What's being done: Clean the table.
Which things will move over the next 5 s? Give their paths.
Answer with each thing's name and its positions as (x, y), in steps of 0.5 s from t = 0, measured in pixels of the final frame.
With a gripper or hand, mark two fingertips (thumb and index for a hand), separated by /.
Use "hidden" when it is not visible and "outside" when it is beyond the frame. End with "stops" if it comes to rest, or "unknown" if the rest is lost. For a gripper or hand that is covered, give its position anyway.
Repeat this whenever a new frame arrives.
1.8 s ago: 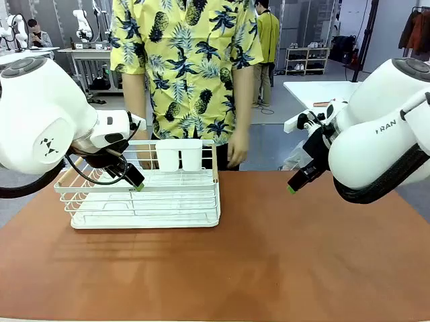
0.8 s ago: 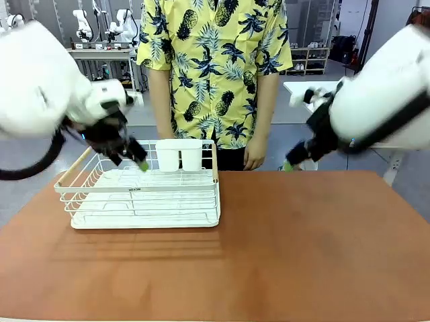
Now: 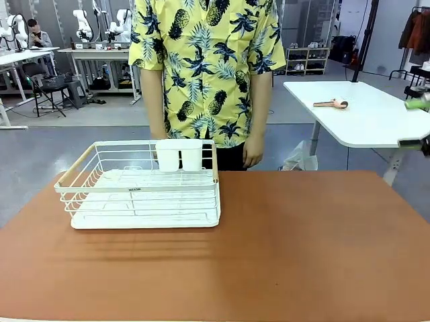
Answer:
pink lint roller: (331, 104) (331, 104) (331, 104) (331, 104) (315, 105) (234, 111) (197, 112) (193, 111) (203, 105) (154, 108) (114, 111)
hand on the left: (167, 156)/(165, 164) (157, 160)/(155, 168) (163, 162)/(159, 169) (212, 151)/(208, 158) (248, 138)/(244, 145) (227, 116)/(226, 125) (193, 107)/(196, 116) (191, 108)/(194, 115) (193, 102)/(201, 111) (155, 104)/(160, 115) (122, 106)/(126, 118)
hand on the right: (245, 161)/(243, 168) (237, 154)/(236, 160) (257, 131)/(261, 139) (293, 115)/(298, 120) (309, 104)/(314, 107) (242, 113)/(241, 118) (207, 113)/(206, 120) (199, 107)/(195, 117) (230, 105)/(222, 121) (259, 135)/(254, 147) (281, 159)/(279, 167)
robot's right gripper: (399, 147)/(406, 112) (390, 176)/(395, 144) (394, 176)/(400, 144) (396, 176)/(401, 144) outside outside stops

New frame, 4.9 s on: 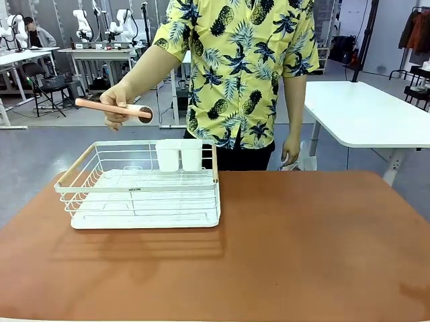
white dish rack: (137, 184) (137, 184) (137, 184) (137, 184) (137, 184) (137, 184) (137, 184) (137, 184) (137, 184) (137, 184) (148, 175)
pink lint roller: (115, 111) (109, 113) (102, 115) (96, 117) (90, 117) stops
hand on the left: (124, 106)/(127, 117) (117, 108)/(120, 119) (111, 111)/(114, 121) (105, 113)/(107, 123) (99, 113)/(103, 124) (97, 112)/(98, 125) (94, 111)/(94, 125) (92, 111)/(89, 126) (91, 134)/(87, 147) (89, 158)/(85, 167) (110, 151)/(105, 162)
hand on the right: (283, 159)/(281, 167) (273, 160)/(272, 168) (264, 160)/(262, 168) (255, 161)/(253, 169) (251, 162)/(249, 170) (251, 163)/(250, 170) (251, 163)/(251, 170) (252, 163)/(251, 170) (241, 162)/(241, 171) (230, 160)/(230, 172) (222, 152)/(229, 174)
robot's left gripper: outside (23, 94)/(18, 134) (70, 95)/(61, 131) (78, 91)/(71, 126) (80, 93)/(75, 124) (82, 101)/(79, 118) (82, 108)/(82, 111) (80, 109)/(79, 117) stops

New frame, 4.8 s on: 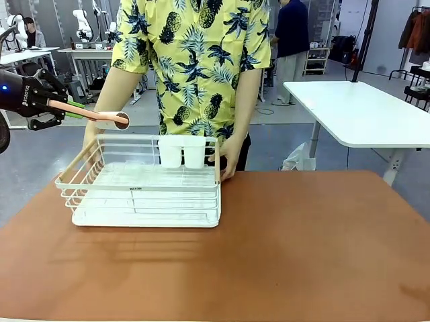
white dish rack: (138, 180) (163, 166) (203, 148) (199, 130) (195, 113) (192, 94) (195, 105) (204, 111) (208, 113) (209, 115) (208, 119)
pink lint roller: (89, 115) (89, 115) (89, 115) (90, 124) (90, 134) (96, 152) (108, 177) (112, 172) (116, 174) (120, 180) (125, 184)
hand on the left: (95, 156)/(91, 167) (132, 143)/(126, 154) (161, 133)/(153, 141) (153, 124)/(150, 133) (145, 116)/(147, 125) (139, 106)/(149, 116) (147, 111)/(154, 122) (151, 117)/(156, 126) (153, 118)/(158, 128) (154, 120)/(159, 129) (155, 124)/(159, 133)
hand on the right: (210, 159)/(220, 179) (241, 142)/(242, 166) (259, 133)/(268, 148) (253, 126)/(253, 140) (246, 119)/(238, 132) (243, 111)/(227, 122) (252, 113)/(244, 124) (260, 121)/(249, 133) (263, 124)/(251, 136) (262, 125)/(254, 136) (261, 126)/(255, 136)
robot's left gripper: (82, 108)/(81, 116) (82, 108)/(81, 116) (82, 108)/(81, 116) (82, 108)/(81, 116) (77, 107)/(73, 114) (97, 142)/(91, 145) (107, 168)/(101, 171) (108, 166)/(102, 169) (118, 162)/(113, 165) (119, 171)/(114, 174) (121, 174)/(117, 178)

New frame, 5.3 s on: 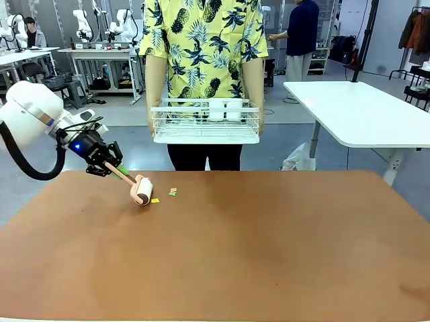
white dish rack: (206, 121) (205, 121) (205, 122) (204, 123) (203, 123) (201, 124) (197, 124) (193, 126) (192, 130) (200, 154) (210, 183)
pink lint roller: (130, 184) (156, 184) (159, 163) (163, 142) (122, 121) (69, 115) (62, 119) stops
green paper scrap: (172, 194) hidden hidden (174, 137) (133, 127) (81, 122) (75, 125) stops
orange paper scrap: (173, 190) hidden hidden (173, 133) (133, 123) (82, 117) (77, 121) stops
hand on the left: (154, 128)/(158, 137) (153, 128)/(158, 138) (153, 129)/(158, 138) (153, 129)/(157, 138) (151, 129)/(156, 138) (149, 130)/(153, 139) (146, 130)/(150, 140) (141, 132)/(146, 142) (138, 137)/(142, 147) (138, 150)/(138, 160) (139, 165)/(134, 174)
hand on the right: (259, 128)/(255, 138) (259, 128)/(254, 138) (258, 128)/(254, 138) (258, 129)/(254, 139) (258, 129)/(254, 139) (257, 130)/(253, 139) (254, 130)/(249, 140) (251, 132)/(247, 141) (253, 135)/(249, 146) (269, 154)/(268, 167) (290, 176)/(292, 193)
robot's left gripper: (127, 175)/(123, 178) (155, 175)/(151, 178) (180, 175)/(175, 178) (181, 154)/(176, 157) (121, 108)/(114, 109) (60, 108)/(51, 108) stops

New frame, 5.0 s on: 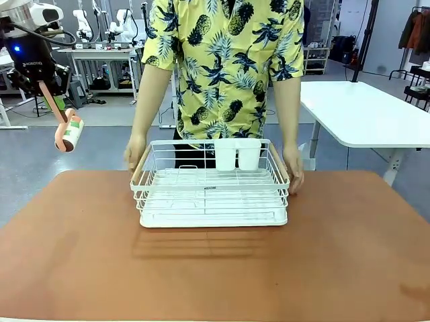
pink lint roller: (62, 117) (62, 117) (62, 117) (62, 117) (83, 141) (103, 166) (105, 181) (103, 184) (99, 189) (99, 196) (100, 201)
green paper scrap: (75, 124) (75, 124) (75, 124) (75, 125) hidden hidden hidden hidden (111, 187) stops
orange paper scrap: (77, 119) (77, 119) (77, 119) (74, 121) hidden hidden hidden hidden (116, 187) stops
hand on the left: (139, 165)/(134, 174) (156, 155)/(153, 164) (181, 160)/(177, 168) (166, 158)/(163, 165) (158, 156)/(155, 164) (150, 155)/(147, 163) (165, 158)/(163, 166) (169, 157)/(167, 165) stops
hand on the right: (290, 176)/(292, 193) (274, 159)/(275, 169) (273, 158)/(272, 167) (243, 154)/(241, 162) (239, 153)/(237, 161) (235, 152)/(233, 160) (246, 153)/(243, 161) (250, 154)/(248, 162) stops
robot's left gripper: (61, 108)/(53, 108) (61, 108)/(53, 108) (61, 108)/(53, 108) (63, 109)/(55, 110) (90, 114)/(85, 119) (98, 159)/(94, 164) (96, 175)/(93, 180) (97, 166)/(84, 189) (87, 172)/(73, 193) (86, 158)/(69, 181) (87, 160)/(70, 183)

